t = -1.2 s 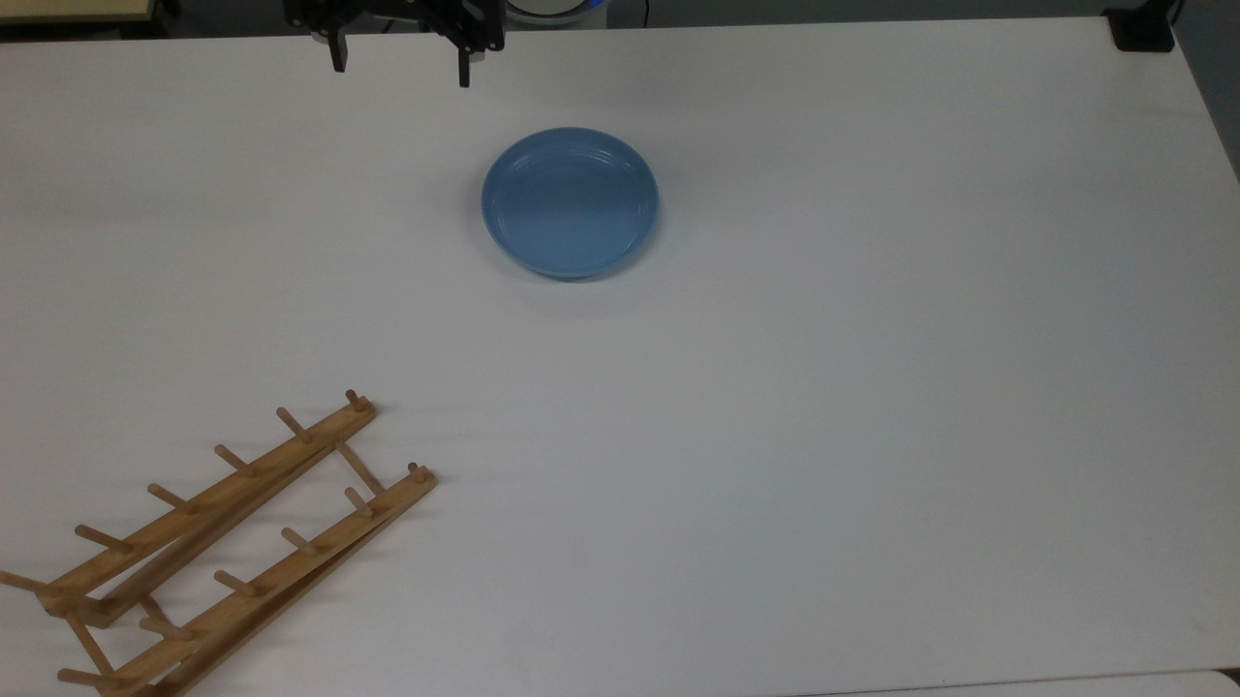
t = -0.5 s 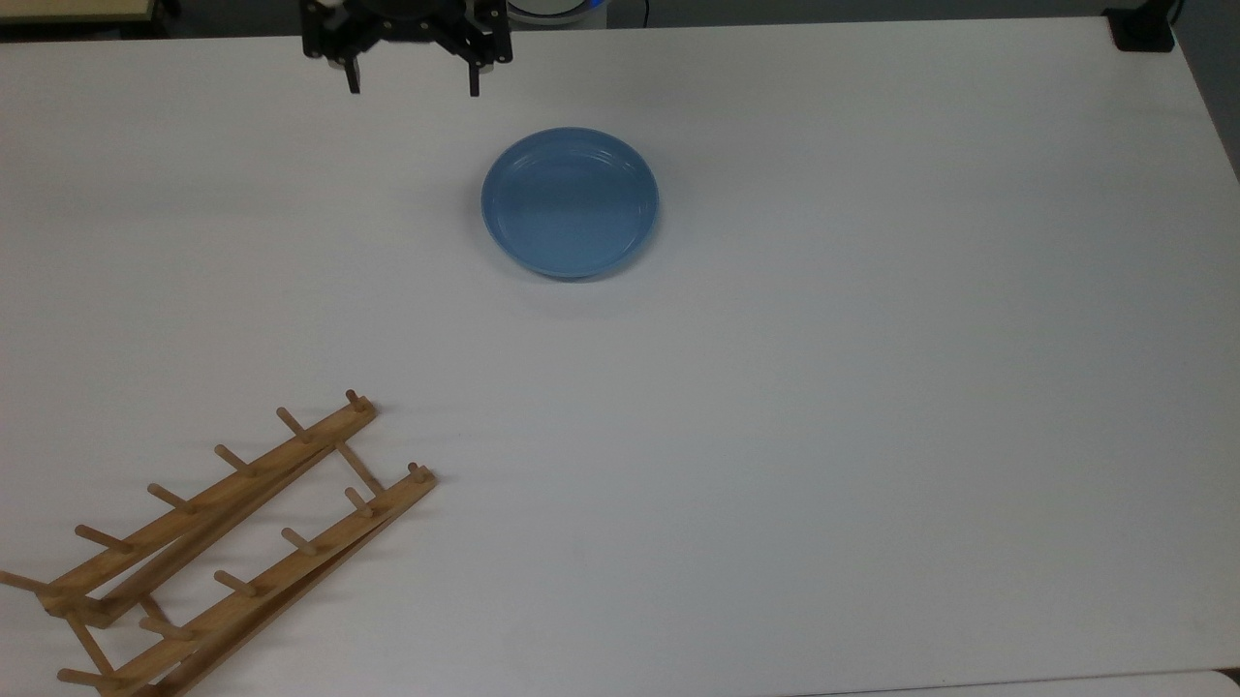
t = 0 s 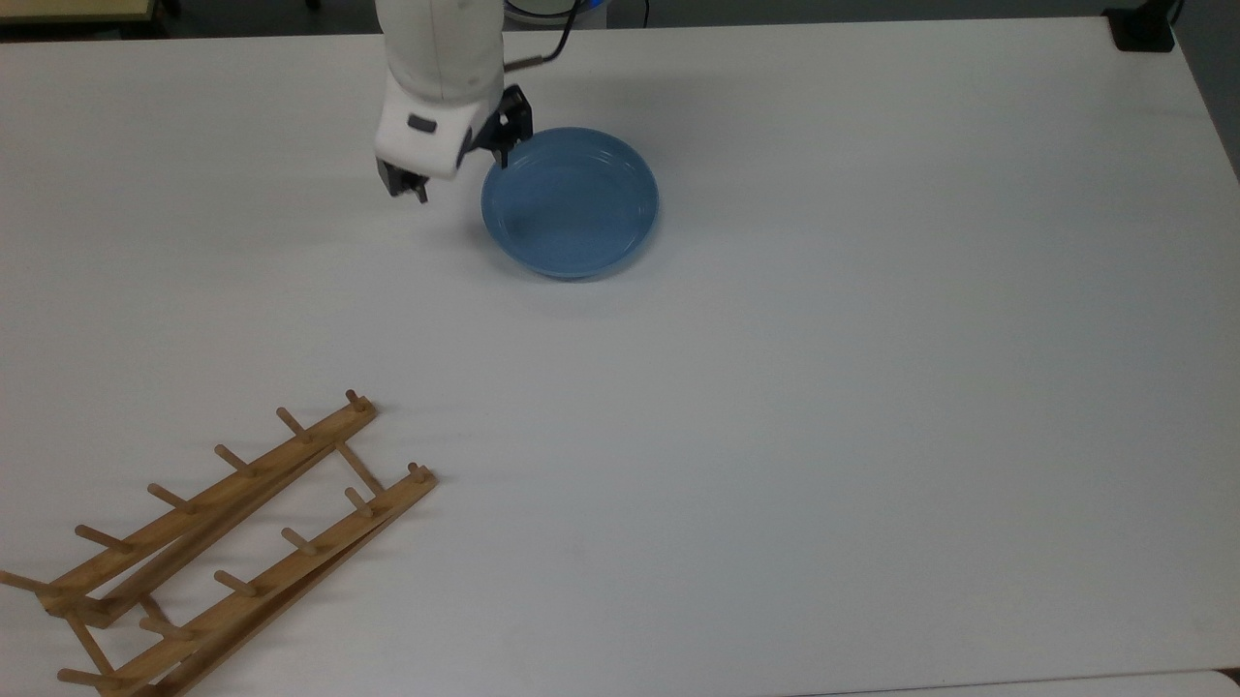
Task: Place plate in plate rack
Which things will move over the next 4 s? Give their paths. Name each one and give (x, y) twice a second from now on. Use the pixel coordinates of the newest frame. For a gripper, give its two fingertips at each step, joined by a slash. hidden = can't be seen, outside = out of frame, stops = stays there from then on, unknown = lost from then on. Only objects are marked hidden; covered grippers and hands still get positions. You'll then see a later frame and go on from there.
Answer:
blue plate: (570, 203) (570, 203) (547, 233) (431, 276) (281, 355) (200, 426) (229, 457) (265, 468) (275, 469)
gripper: (421, 192)/(497, 161) (473, 240)/(495, 229) (463, 253)/(467, 251) (321, 246)/(327, 246) (109, 289)/(116, 290) (81, 344)/(87, 347) (113, 375)/(118, 377) (172, 404)/(185, 410) (136, 346)/(249, 405)

